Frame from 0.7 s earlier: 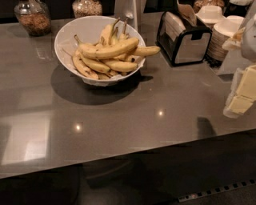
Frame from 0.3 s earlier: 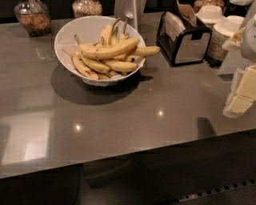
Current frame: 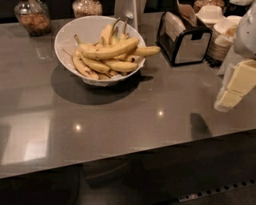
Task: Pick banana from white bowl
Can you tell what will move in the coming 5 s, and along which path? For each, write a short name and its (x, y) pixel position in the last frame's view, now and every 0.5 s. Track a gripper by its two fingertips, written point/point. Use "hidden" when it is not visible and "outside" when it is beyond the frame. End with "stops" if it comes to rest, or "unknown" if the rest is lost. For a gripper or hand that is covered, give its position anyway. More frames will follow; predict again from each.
yellow banana: (108, 50) (108, 50) (108, 50) (108, 50) (108, 50) (108, 50) (108, 50) (108, 50) (107, 50) (109, 49) (114, 46)
robot gripper: (220, 108)/(216, 42) (190, 90)/(187, 31) (169, 79)/(165, 24) (152, 71)/(148, 21) (136, 63)/(131, 17) (129, 65)/(123, 23) (123, 67)/(117, 31) (119, 66)/(114, 38) (116, 60)/(113, 43) (117, 58)/(115, 42) (123, 56)/(120, 39)

